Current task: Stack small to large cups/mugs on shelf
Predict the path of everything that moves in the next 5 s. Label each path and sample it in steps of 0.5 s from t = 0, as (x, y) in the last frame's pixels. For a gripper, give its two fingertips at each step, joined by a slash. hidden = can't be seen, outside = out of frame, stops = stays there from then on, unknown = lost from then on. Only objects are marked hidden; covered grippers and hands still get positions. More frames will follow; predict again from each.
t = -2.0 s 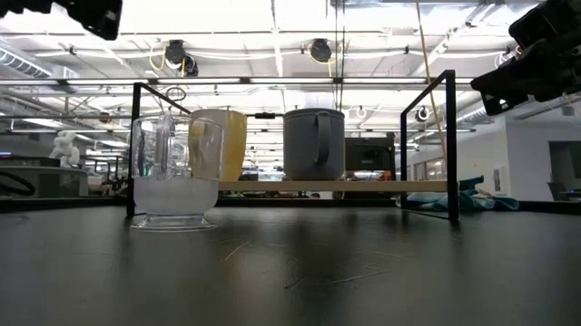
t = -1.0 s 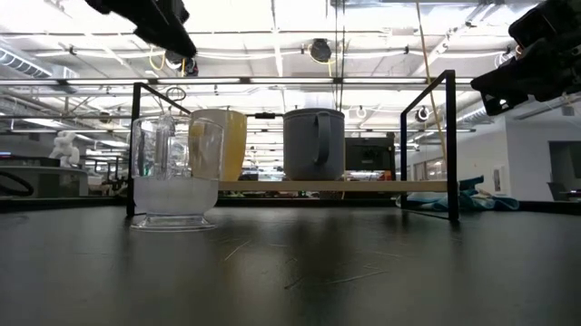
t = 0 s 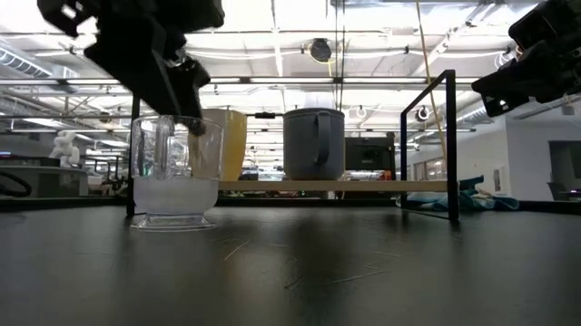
clear footed glass mug: (176, 173) (176, 173) (176, 173) (177, 166) (180, 148) (183, 131) (187, 109) (195, 79) (227, 55) (229, 66) (279, 70)
left gripper: (199, 134)/(200, 113) (184, 137)/(203, 146) (180, 141)/(198, 148) (187, 137)/(198, 140) (195, 121)/(204, 123) (203, 105)/(210, 105) (211, 89)/(217, 87) (220, 71)/(225, 68) (239, 43)/(244, 42) (244, 55)/(249, 54) (292, 60)/(298, 58)

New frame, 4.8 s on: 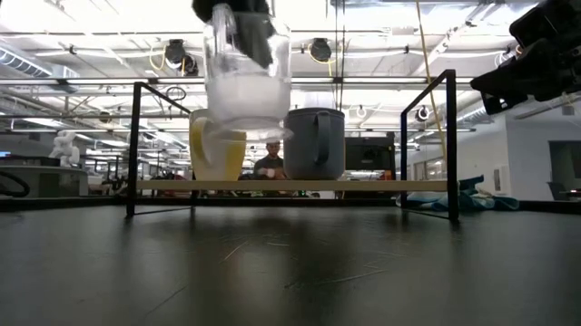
clear footed glass mug: (248, 76) (326, 60) (373, 57) (371, 56) (362, 113) (354, 161) (354, 167) stops
left gripper: (263, 66)/(269, 64) (336, 52)/(342, 50) (375, 52)/(381, 50) (374, 50)/(380, 48) (369, 94)/(375, 92) (365, 132)/(370, 129) (364, 139)/(370, 137) (365, 138)/(371, 136) (366, 138)/(373, 135) (371, 139)/(378, 136) (374, 141)/(369, 129)

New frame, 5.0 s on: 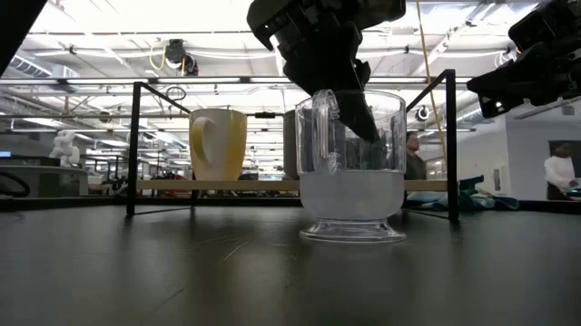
left gripper: (374, 141)/(369, 129) (348, 101)/(343, 85) outside outside outside outside outside outside (94, 10)/(80, 44) (94, 4)/(87, 44) (96, 15)/(92, 57)

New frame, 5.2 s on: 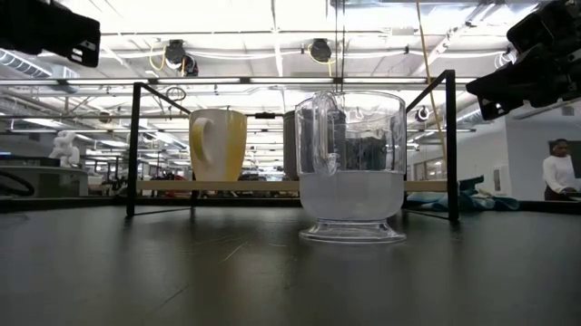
left gripper: (97, 24)/(93, 65) (94, 44)/(95, 83) (94, 46)/(95, 85) (76, 40)/(95, 86) (69, 40)/(94, 89) (69, 40)/(94, 90) (69, 40)/(94, 90) (69, 41)/(94, 90) (69, 41)/(94, 91) (69, 42)/(94, 92) (71, 48)/(93, 96)
right gripper: (467, 88)/(486, 119) (465, 78)/(482, 117) (475, 47)/(478, 99) (470, 37)/(467, 92) (454, 32)/(451, 88) (459, 15)/(442, 68) (436, 0)/(418, 24) outside (350, 0)/(365, 11) (318, 0)/(344, 10) outside

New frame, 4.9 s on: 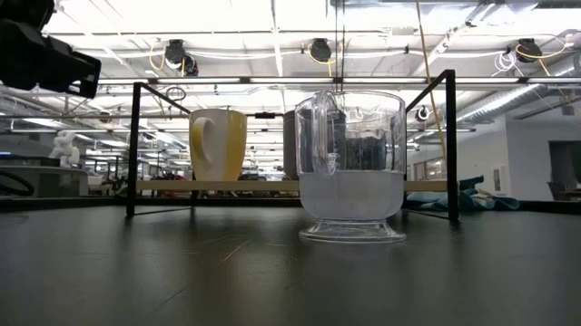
right gripper: outside (300, 0)/(331, 14) (305, 16)/(350, 42) (318, 71)/(325, 54) (332, 84)/(323, 58) (348, 79)/(329, 58) (352, 77)/(329, 57) (347, 84)/(327, 57) (344, 88)/(327, 58) (341, 101)/(328, 64) (353, 138)/(339, 89)

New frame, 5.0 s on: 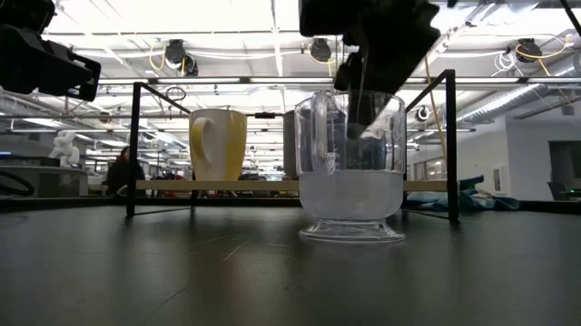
clear footed glass mug: (351, 166) (355, 168) (355, 168) (355, 168) (355, 168) (355, 168) (361, 168) (365, 168) (380, 167) (396, 165) (395, 82)
right gripper: (353, 138)/(339, 89) (361, 137)/(350, 148) (360, 138)/(350, 148) (350, 138)/(347, 144) (350, 139)/(347, 144) (350, 140)/(348, 143) (372, 139)/(365, 152) (367, 147)/(362, 150) (369, 147)/(365, 147) (372, 147)/(368, 143) (378, 78)/(372, 75)

